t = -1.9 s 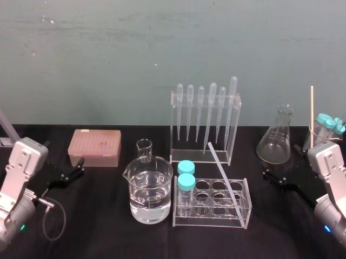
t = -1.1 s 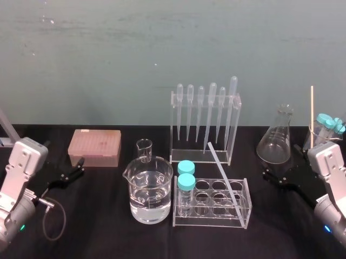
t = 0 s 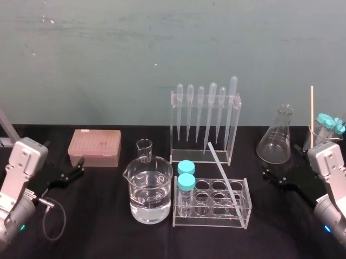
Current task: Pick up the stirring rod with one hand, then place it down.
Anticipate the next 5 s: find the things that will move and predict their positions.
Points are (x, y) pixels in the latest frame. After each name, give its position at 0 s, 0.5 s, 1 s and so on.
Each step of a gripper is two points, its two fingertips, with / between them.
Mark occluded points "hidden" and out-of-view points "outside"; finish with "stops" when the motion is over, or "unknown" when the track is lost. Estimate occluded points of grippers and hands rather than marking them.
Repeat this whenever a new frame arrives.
translucent plastic stirring rod: (227, 185) (227, 185) (227, 185) (227, 185) (227, 185) (227, 185) (227, 185) (229, 183) (230, 172) (234, 132) (243, 124)
robot's right gripper: (263, 162)/(292, 147) (267, 152)/(298, 137) (231, 148)/(259, 124) (208, 162)/(228, 143) (203, 163)/(221, 149) (203, 164)/(221, 149) (206, 161)/(218, 151) (211, 158)/(215, 155) (215, 149)/(217, 148) (225, 100)/(227, 98) (235, 104)/(237, 102)

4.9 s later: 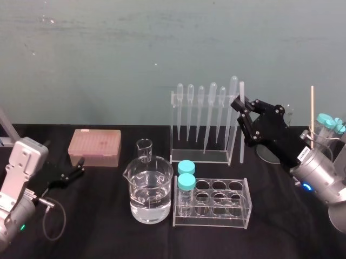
translucent plastic stirring rod: (243, 122) (243, 132) (243, 132) (243, 132) (243, 132) (243, 132) (243, 132) (243, 132) (243, 132) (244, 131) (244, 139)
robot's right gripper: (234, 99)/(236, 97) (235, 109)/(237, 107) (235, 108)/(237, 106) (234, 108)/(237, 106) (234, 108)/(237, 106) (234, 108)/(237, 106) (234, 108)/(237, 106) (234, 108)/(237, 106) (234, 108)/(237, 106) (235, 108)/(237, 106) (235, 115)/(237, 113)

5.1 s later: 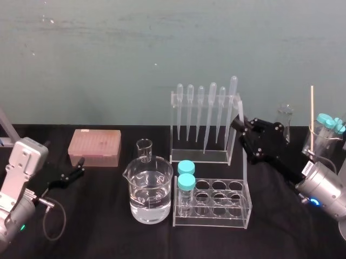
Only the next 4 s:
translucent plastic stirring rod: (244, 141) (238, 154) (231, 163) (229, 171) (227, 179) (227, 184) stops
robot's right gripper: (233, 119)/(235, 117) (226, 130)/(228, 128) (219, 139)/(221, 137) (211, 154)/(212, 152) (210, 159)/(211, 157) (210, 159)/(211, 157) (204, 162)/(212, 151) (200, 165)/(216, 142) (227, 124)/(251, 104)

